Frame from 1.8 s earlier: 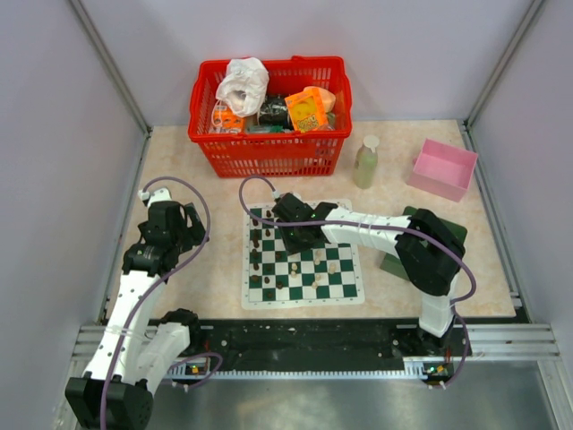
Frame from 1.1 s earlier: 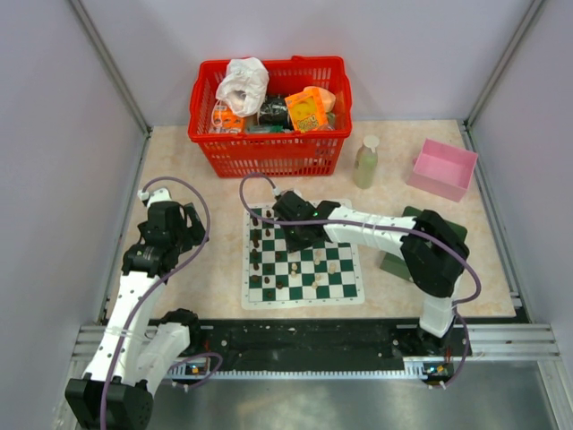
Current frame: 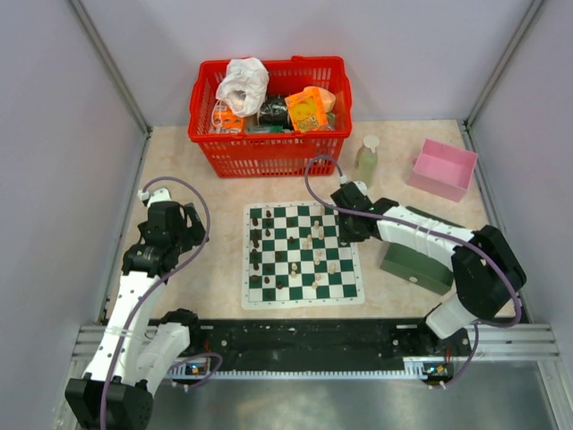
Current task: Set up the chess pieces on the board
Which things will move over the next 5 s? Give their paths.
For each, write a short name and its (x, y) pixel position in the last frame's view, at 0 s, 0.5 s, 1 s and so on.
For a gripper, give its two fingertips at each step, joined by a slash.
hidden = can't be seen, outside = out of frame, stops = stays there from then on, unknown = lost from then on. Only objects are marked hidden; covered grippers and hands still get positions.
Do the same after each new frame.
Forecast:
robot's right gripper: (343, 238)/(347, 237) (342, 237)/(346, 237) (343, 237)/(347, 237) (340, 238)/(350, 237) (335, 233)/(355, 232) (318, 261)/(338, 258) (324, 266)/(338, 264) (327, 266)/(335, 265) (331, 265)/(336, 264) (345, 247)/(349, 247) (346, 248)/(350, 249)

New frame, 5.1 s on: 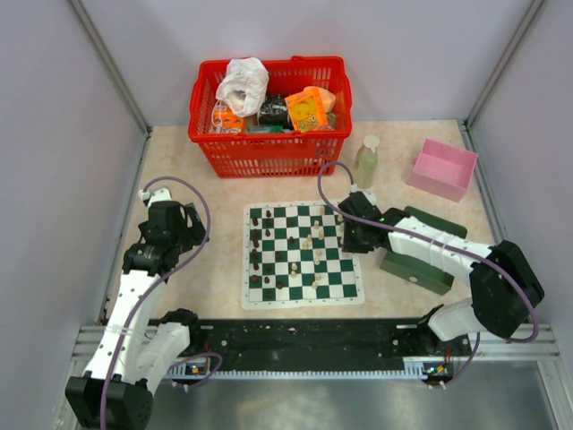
robot's right gripper: (345, 248)/(349, 248) (345, 249)/(349, 249) (344, 248)/(351, 249) (344, 245)/(359, 245) (335, 220)/(352, 219) (319, 219)/(336, 217) (315, 214)/(329, 212) (316, 208)/(327, 207) stops

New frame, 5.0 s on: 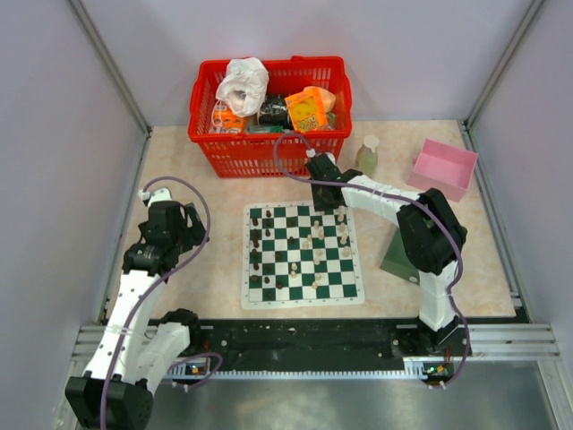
cream chess bishop: hidden (321, 211) hidden hidden hidden hidden hidden hidden hidden (348, 263) (348, 263)
robot's right gripper: (319, 207)/(324, 206) (321, 205)/(324, 205) (331, 208)/(334, 208) (348, 266)/(350, 265) (348, 263)/(351, 263) (350, 261)/(352, 261) (349, 261)/(352, 261) (348, 259)/(351, 259) (345, 258)/(352, 258) (341, 249)/(353, 248) (320, 234)/(332, 232)

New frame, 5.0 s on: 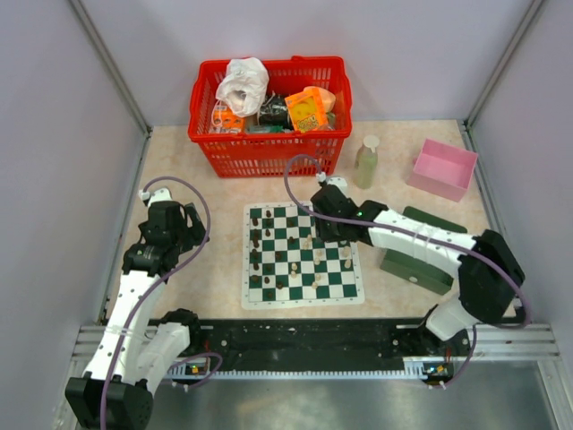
robot's right gripper: (320, 234)/(332, 232) (320, 231)/(330, 229) (319, 231)/(325, 230) (321, 228)/(322, 227) (336, 240)/(337, 240) (354, 271)/(355, 271) stops

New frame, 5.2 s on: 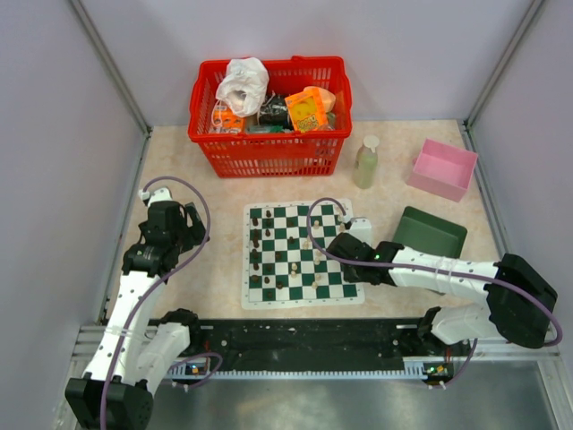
robot's right gripper: (349, 271)/(352, 271) (348, 273)/(353, 272) (345, 266)/(360, 265) (328, 227)/(361, 222) (301, 219)/(333, 212) (302, 222)/(325, 219) (309, 224)/(324, 222) (312, 224)/(323, 223) (314, 224)/(319, 223) (320, 220)/(323, 219) (331, 265)/(335, 264)

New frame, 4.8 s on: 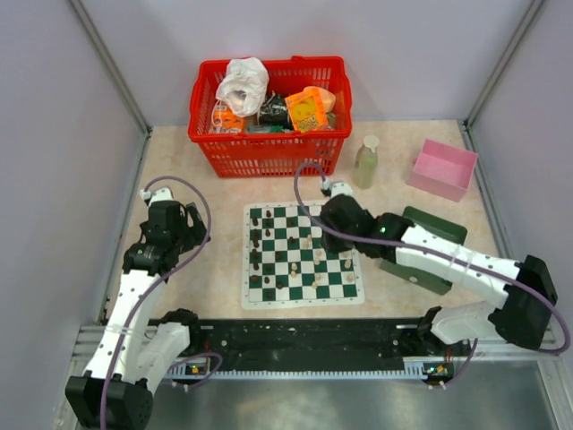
robot's right gripper: (323, 241)/(327, 240) (349, 280)/(352, 280) (351, 286)/(355, 285) (352, 288)/(355, 288) (350, 288)/(354, 287) (347, 288)/(356, 287) (325, 259)/(342, 256) (308, 234)/(319, 232) (303, 231)/(312, 230) (305, 236)/(312, 235) (308, 235)/(312, 234)

